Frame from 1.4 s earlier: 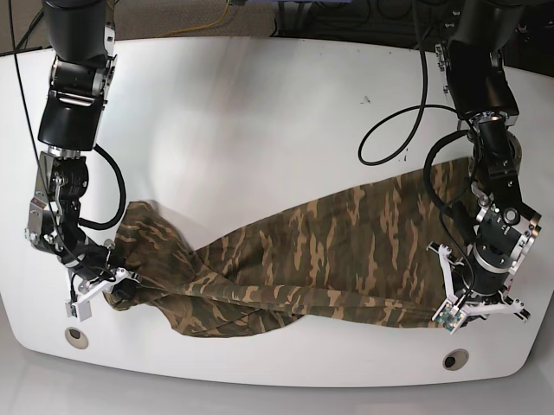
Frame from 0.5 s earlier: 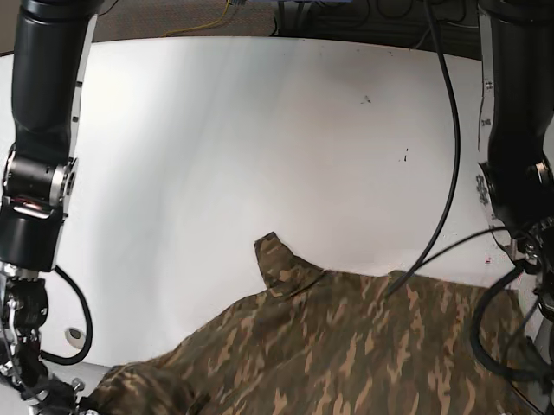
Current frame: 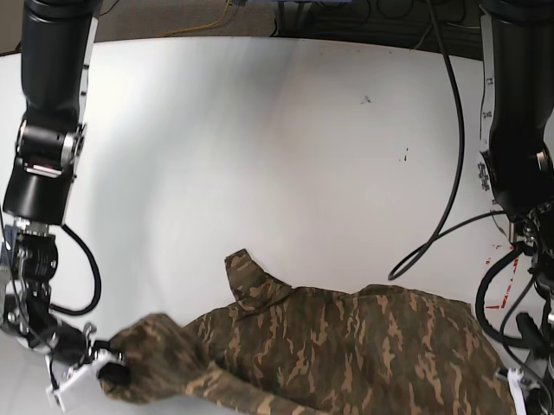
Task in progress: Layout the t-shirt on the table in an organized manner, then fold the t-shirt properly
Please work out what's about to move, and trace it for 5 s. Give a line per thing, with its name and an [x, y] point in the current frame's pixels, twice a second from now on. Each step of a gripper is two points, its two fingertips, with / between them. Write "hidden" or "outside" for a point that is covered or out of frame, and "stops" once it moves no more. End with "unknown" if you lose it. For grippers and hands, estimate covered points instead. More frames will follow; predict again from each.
camouflage t-shirt: [331, 359] [314, 299] [297, 240] [291, 212] [292, 205] [293, 203] [293, 203] [293, 203] [293, 203] [293, 202] [293, 198]
robot's left gripper: outside [495, 297]/[493, 295] [472, 175]/[470, 172] [472, 130]/[470, 128] [466, 120]/[461, 115] [470, 124]/[458, 112] [474, 126]/[461, 114] stops
robot's right gripper: [118, 387]/[117, 386] [134, 266]/[133, 265] [162, 187]/[161, 187] [172, 147]/[172, 147] [171, 142]/[169, 142] [162, 144]/[136, 138] [151, 139]/[121, 135] [155, 115]/[127, 110] [166, 113]/[140, 108] [180, 109]/[166, 107] [179, 81]/[179, 81]

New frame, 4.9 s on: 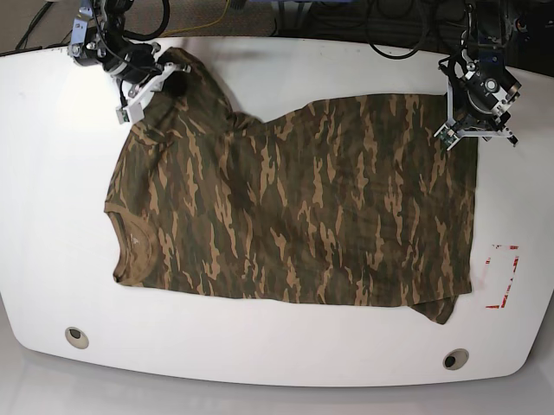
camouflage t-shirt: [293, 199] [293, 193] [293, 188] [293, 182] [290, 176] stops
robot's left gripper: [473, 129]/[461, 117] [484, 132]/[473, 120] [505, 175]/[492, 164] [514, 187]/[500, 176] [507, 173]/[493, 162] [513, 182]/[490, 163] [514, 222]/[484, 201] [507, 252]/[475, 234] [484, 245]/[453, 225] [483, 240]/[452, 219] [484, 240]/[453, 219]
robot's right gripper: [181, 92]/[180, 92] [181, 59]/[181, 59] [156, 114]/[155, 114] [157, 108]/[157, 108] [160, 73]/[158, 72] [163, 82]/[130, 70] [126, 176]/[86, 169] [107, 239]/[69, 230] [115, 259]/[80, 249] [128, 253]/[96, 241] [137, 242]/[136, 242]

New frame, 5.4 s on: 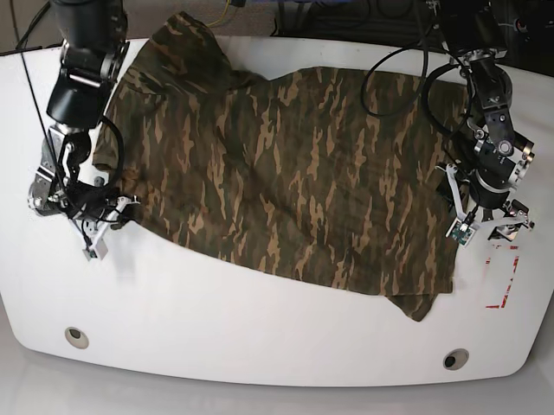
camouflage t-shirt: [290, 170] [288, 167] [287, 163] [287, 163] [287, 163] [287, 163] [287, 163] [295, 159] [305, 154] [313, 144] [314, 126]
robot's left gripper: [484, 239]/[453, 218] [482, 238]/[452, 217] [490, 266]/[455, 250] [501, 265]/[456, 254] [477, 261]/[437, 253] [451, 260]/[413, 255] [431, 264]/[395, 257] [411, 257]/[410, 257] [444, 271]/[442, 270] [474, 237]/[471, 236] [467, 174]/[465, 173]
robot's right gripper: [130, 222]/[129, 222] [144, 189]/[142, 190] [166, 173]/[164, 174] [164, 175]/[162, 177] [164, 176]/[162, 178] [163, 176]/[161, 178] [163, 176]/[161, 178] [162, 177]/[161, 178] [156, 205]/[154, 206] [168, 177]/[166, 179] [174, 132]/[172, 134]

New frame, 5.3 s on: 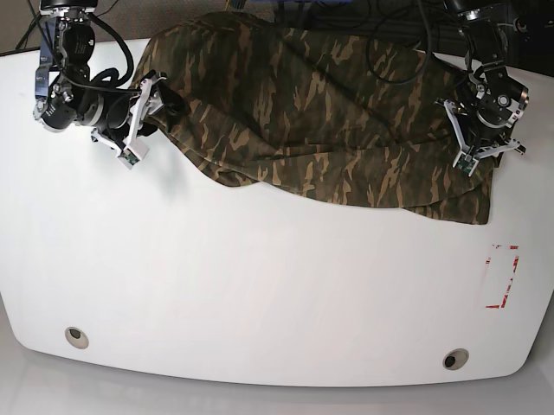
camouflage t-shirt: [313, 114] [313, 111] [313, 111] [313, 111] [313, 111] [313, 111] [305, 114] [297, 122] stops
robot's left gripper: [469, 154]/[461, 150] [481, 159]/[453, 142] [482, 164]/[453, 148] [482, 165]/[454, 149] [480, 166]/[452, 149] [482, 172]/[453, 155] [485, 174]/[456, 157] [485, 175]/[456, 158] [505, 209]/[474, 195] [511, 235]/[472, 219] [494, 235]/[458, 225]
robot's right gripper: [180, 114]/[160, 130] [172, 144]/[138, 164] [183, 185]/[151, 191] [217, 165]/[186, 174] [221, 158]/[194, 167] [207, 160]/[206, 160] [189, 189]/[188, 189] [166, 243]/[165, 243] [160, 248]/[159, 248] [164, 233]/[163, 234] [165, 228]/[164, 229]

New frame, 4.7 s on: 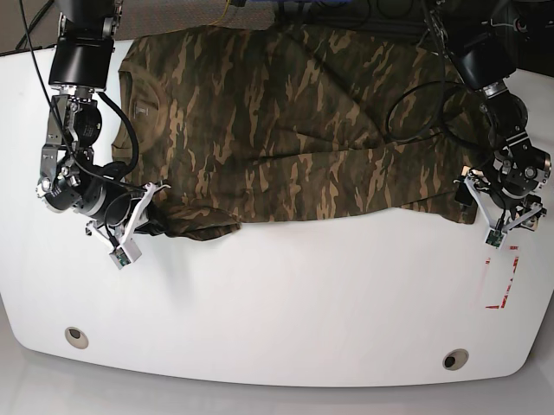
camouflage t-shirt: [295, 124] [296, 124] [297, 124] [299, 127] [301, 131] [304, 136] [307, 155] [308, 172] [306, 179] [303, 175] [301, 171]
robot's left gripper: [504, 229]/[467, 215] [482, 222]/[447, 213] [475, 224]/[440, 216] [461, 220]/[445, 217] [457, 219]/[455, 219] [471, 247]/[470, 246] [486, 298]/[484, 298] [485, 330]/[483, 329] [479, 335]/[477, 334] [475, 326]/[470, 324] [500, 328]/[464, 313]
robot's right gripper: [165, 231]/[164, 231] [169, 228]/[168, 228] [169, 228]/[168, 229] [169, 228]/[168, 229] [169, 223]/[168, 224] [166, 236]/[165, 236] [150, 276]/[149, 277] [139, 307]/[138, 307] [137, 330]/[136, 331] [156, 325]/[151, 326] [165, 331]/[121, 341]

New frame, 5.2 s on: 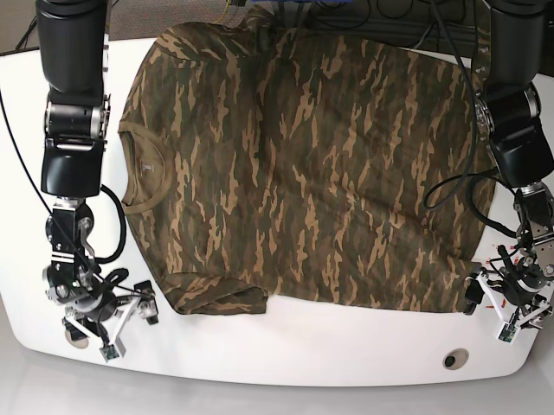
camouflage t-shirt: [301, 171] [301, 171] [301, 171] [301, 171] [302, 174] [276, 173] stops
robot's left gripper: [505, 334]/[469, 319] [492, 298]/[454, 276] [472, 239]/[446, 221] [474, 190]/[468, 186] [463, 139]/[461, 138] [460, 120]/[458, 119] [461, 130]/[459, 129] [459, 127]/[455, 124] [492, 150]/[473, 141] [509, 191]/[485, 181] [474, 263]/[449, 252]
robot's right gripper: [154, 324]/[109, 336] [159, 258]/[115, 267] [177, 209]/[157, 215] [179, 174]/[177, 175] [170, 170]/[169, 171] [124, 191]/[123, 191] [127, 195]/[126, 195] [151, 194]/[148, 194] [162, 195]/[147, 199] [141, 229]/[124, 234] [146, 243]/[144, 244]

